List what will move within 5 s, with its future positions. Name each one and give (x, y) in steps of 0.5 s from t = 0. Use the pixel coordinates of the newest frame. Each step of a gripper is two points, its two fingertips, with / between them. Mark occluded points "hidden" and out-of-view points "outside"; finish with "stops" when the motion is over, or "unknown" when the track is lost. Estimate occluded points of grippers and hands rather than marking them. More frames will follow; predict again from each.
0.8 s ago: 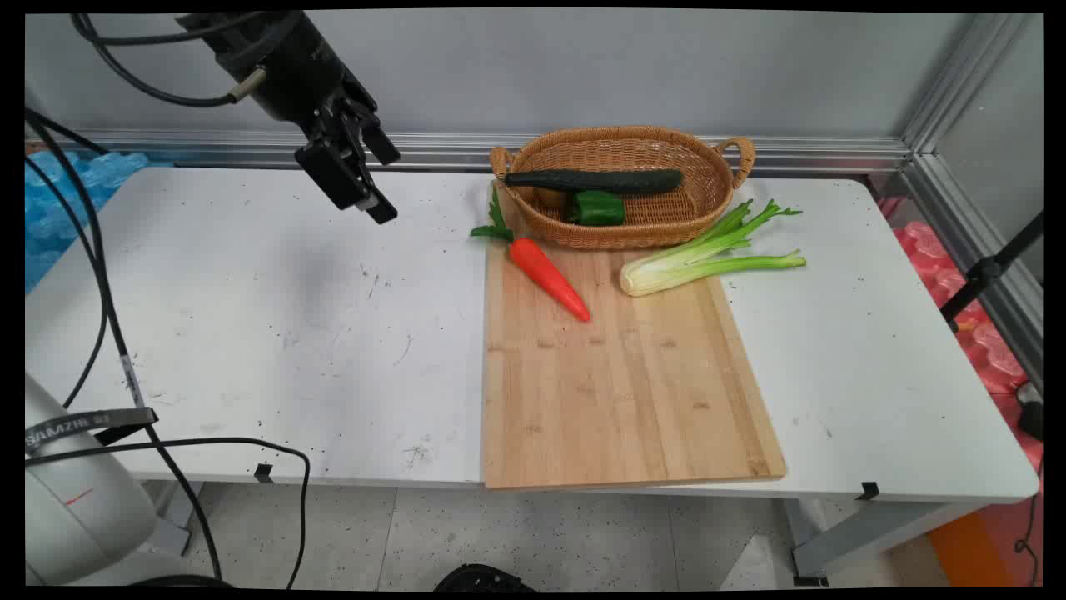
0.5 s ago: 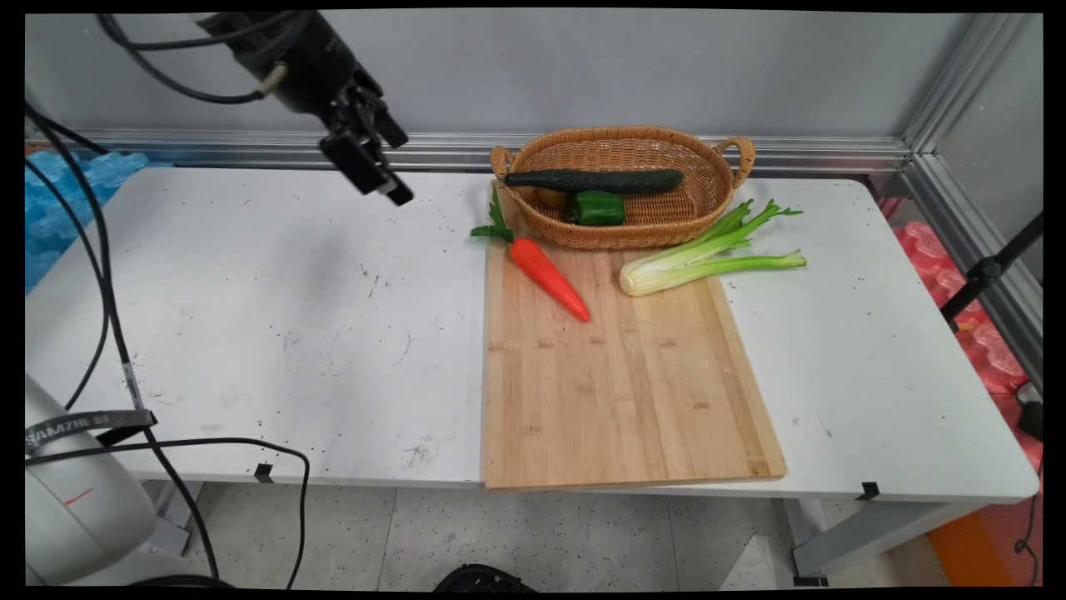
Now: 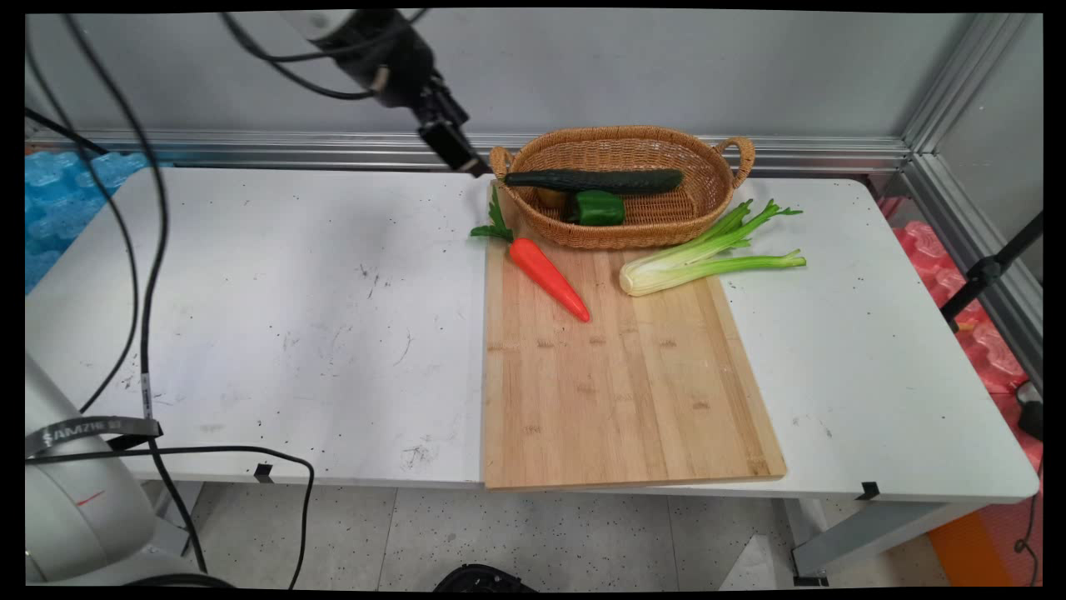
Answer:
dark green cucumber: (595, 180) (595, 180) (595, 180) (595, 180) (595, 180) (599, 171) (614, 149) (635, 122) (640, 155) (641, 224) (641, 283)
robot gripper: (483, 173)/(465, 120) (534, 178)/(517, 135) (584, 182)/(570, 150) (625, 187)/(612, 163) (633, 192)/(623, 170) (639, 183)/(630, 163) (656, 161)/(647, 141) (680, 133)/(670, 112) (697, 166)/(686, 143) (704, 237)/(692, 211) (702, 302)/(691, 273)

